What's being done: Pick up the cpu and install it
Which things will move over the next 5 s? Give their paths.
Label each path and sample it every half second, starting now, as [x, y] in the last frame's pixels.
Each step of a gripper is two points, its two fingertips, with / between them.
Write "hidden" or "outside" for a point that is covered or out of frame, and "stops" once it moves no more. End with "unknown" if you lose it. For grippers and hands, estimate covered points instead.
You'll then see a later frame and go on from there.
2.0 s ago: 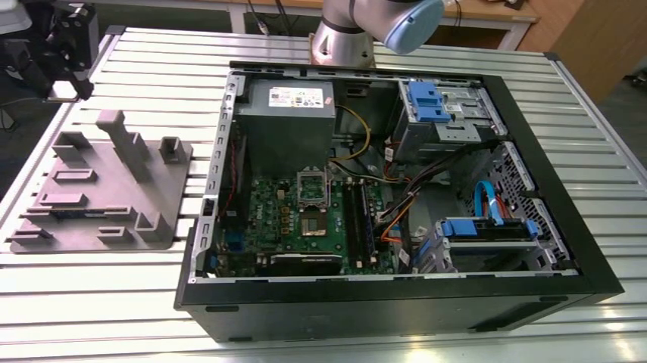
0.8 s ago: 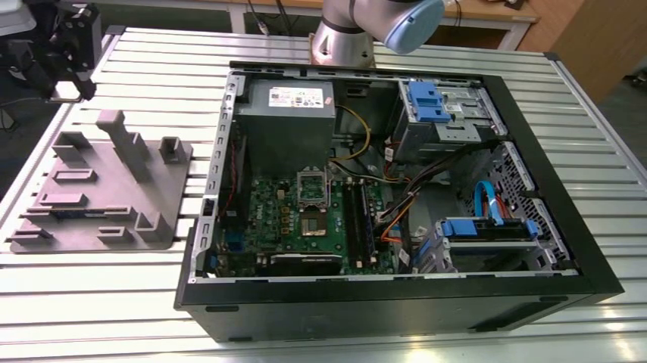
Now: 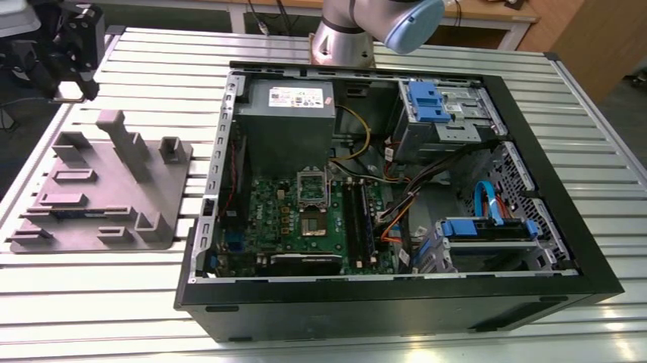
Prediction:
square silver CPU chip: [70, 92] [71, 92] [73, 92] [75, 92] [76, 92] [77, 92] [78, 92] stops
black two-finger gripper: [52, 96]/[91, 96] [53, 96]/[93, 96] [55, 96]/[94, 96] [57, 96]/[95, 96] [58, 96]/[97, 96] [59, 96]/[98, 96] [60, 97]/[99, 97] [61, 97]/[101, 97] stops

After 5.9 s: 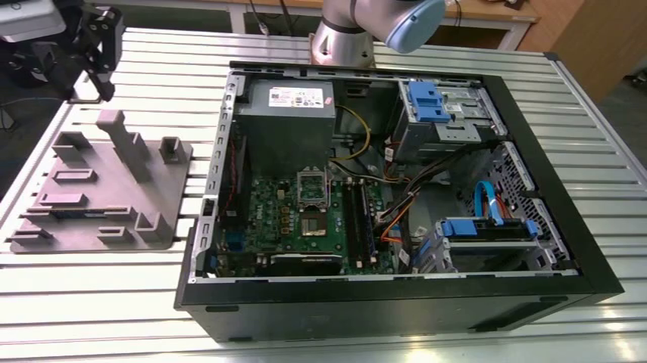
square silver CPU chip: [85, 93] [86, 93] [88, 93] [89, 93] [90, 93] [91, 93] [92, 93] [94, 94] [95, 94] stops
black two-finger gripper: [68, 97]/[106, 97] [69, 97]/[107, 97] [70, 97]/[108, 97] [71, 97]/[110, 97] [72, 97]/[111, 97] [73, 97]/[112, 97] [75, 97]/[113, 97] [76, 98]/[114, 98] [77, 98]/[116, 98] stops

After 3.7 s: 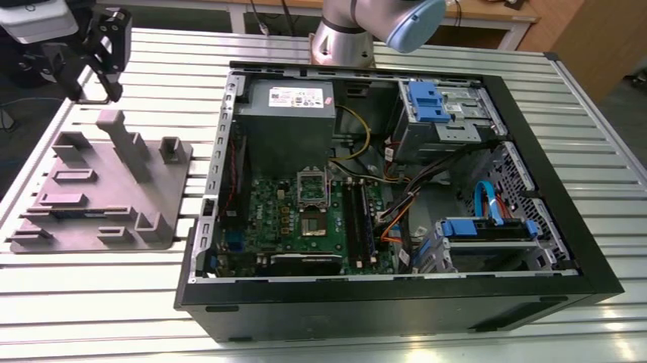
square silver CPU chip: [94, 94] [96, 94] [98, 94] [100, 94] [102, 94] [104, 94] [106, 95] [107, 95] [109, 95] [113, 95] [116, 95]
black two-finger gripper: [76, 98]/[115, 98] [78, 98]/[117, 98] [80, 98]/[119, 98] [82, 98]/[121, 98] [84, 98]/[123, 98] [86, 98]/[125, 98] [88, 99]/[126, 99] [89, 99]/[128, 99] [91, 99]/[130, 99] [95, 99]/[134, 99] [98, 99]/[137, 99]

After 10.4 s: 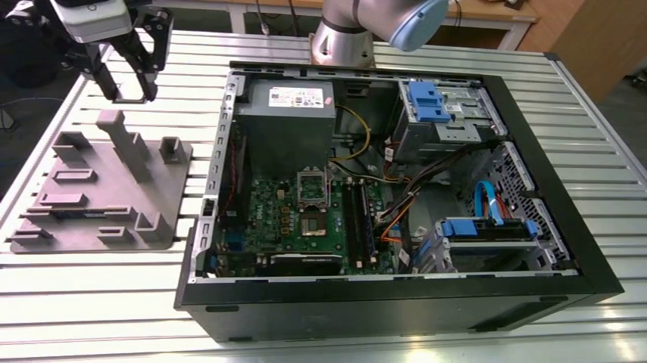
square silver CPU chip: [129, 93] [130, 93] [131, 93] [132, 93] [133, 93] [135, 93] [138, 93] [140, 93] [142, 94] [145, 94] [148, 94]
black two-finger gripper: [111, 97]/[150, 97] [112, 97]/[151, 97] [113, 97]/[152, 97] [114, 97]/[153, 97] [115, 97]/[154, 97] [117, 97]/[156, 97] [119, 97]/[158, 97] [121, 97]/[160, 97] [124, 97]/[162, 97] [127, 97]/[165, 97] [130, 97]/[169, 97]

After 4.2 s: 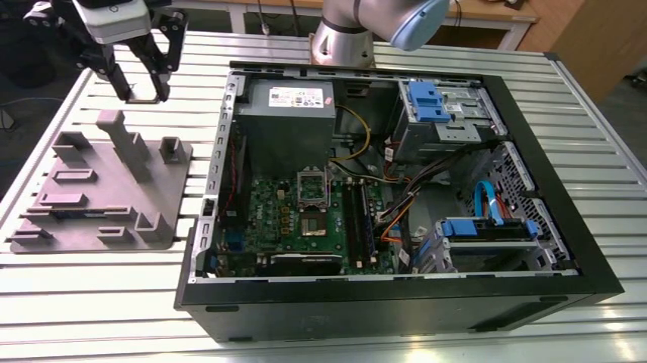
square silver CPU chip: [143, 94] [146, 94] [150, 94] [154, 94] [157, 94] [158, 94] [160, 94] [161, 94] stops
black two-finger gripper: [124, 97]/[163, 97] [128, 97]/[166, 97] [132, 97]/[170, 97] [136, 98]/[174, 98] [139, 98]/[177, 98] [140, 98]/[178, 98] [142, 98]/[179, 98] [143, 98]/[181, 98] stops

